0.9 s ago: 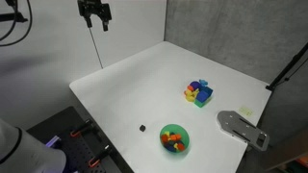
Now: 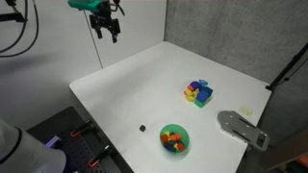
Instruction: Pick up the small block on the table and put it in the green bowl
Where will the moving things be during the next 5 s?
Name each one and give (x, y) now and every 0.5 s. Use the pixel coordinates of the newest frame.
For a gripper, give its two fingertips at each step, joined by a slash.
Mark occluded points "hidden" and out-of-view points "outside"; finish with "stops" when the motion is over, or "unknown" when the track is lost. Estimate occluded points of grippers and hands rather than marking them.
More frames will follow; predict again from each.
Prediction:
small dark block: (142, 128) (142, 128) (142, 128) (142, 128) (142, 128) (142, 128) (142, 128) (144, 126) (155, 115) (167, 119) (176, 135)
gripper: (115, 43)/(101, 39) (129, 65)/(117, 60) (139, 90)/(128, 85) (146, 110)/(135, 103) (146, 123)/(135, 116) (146, 129)/(136, 121) (145, 130)/(138, 125) (145, 127)/(142, 125) (156, 112)/(153, 110) (171, 118)/(168, 115) (181, 132)/(175, 124)

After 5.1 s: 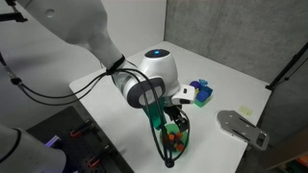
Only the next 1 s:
gripper: (182, 132)/(173, 121) (166, 109)/(154, 99) (135, 77)/(125, 69)

